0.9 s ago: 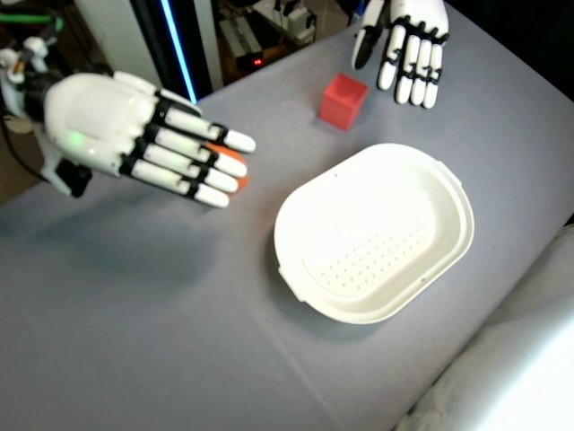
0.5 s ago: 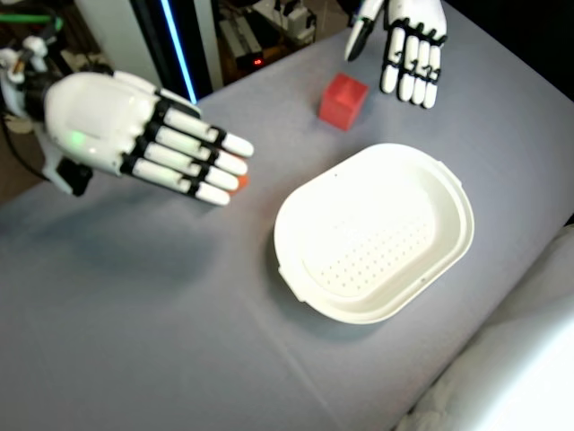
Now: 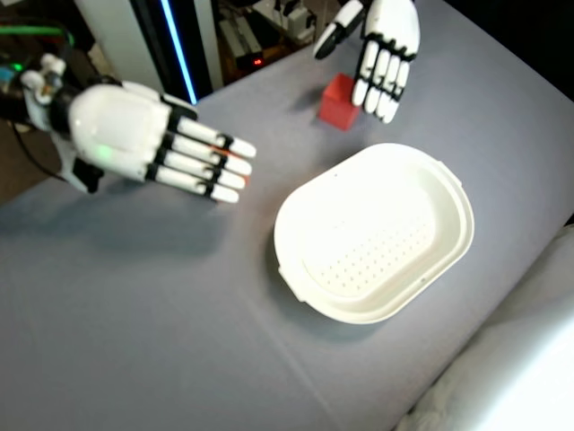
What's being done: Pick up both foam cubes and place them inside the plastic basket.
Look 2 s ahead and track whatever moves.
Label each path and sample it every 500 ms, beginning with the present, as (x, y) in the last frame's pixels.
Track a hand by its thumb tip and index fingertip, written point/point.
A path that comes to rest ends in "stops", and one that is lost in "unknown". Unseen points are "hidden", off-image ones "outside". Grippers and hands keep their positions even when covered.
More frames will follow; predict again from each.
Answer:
red foam cube: (343, 101) (338, 98) (377, 104) (402, 138) (401, 172)
orange foam cube: (222, 167) (221, 163) (262, 173) (304, 191) (343, 231)
left robot hand: (196, 117)/(254, 153) (203, 149)/(256, 176) (244, 150)/(297, 171) (293, 161)/(347, 202) (309, 133)/(376, 191)
right robot hand: (317, 57)/(357, 103) (321, 92)/(336, 128) (356, 98)/(374, 124) (375, 131)/(410, 166) (380, 126)/(448, 161)

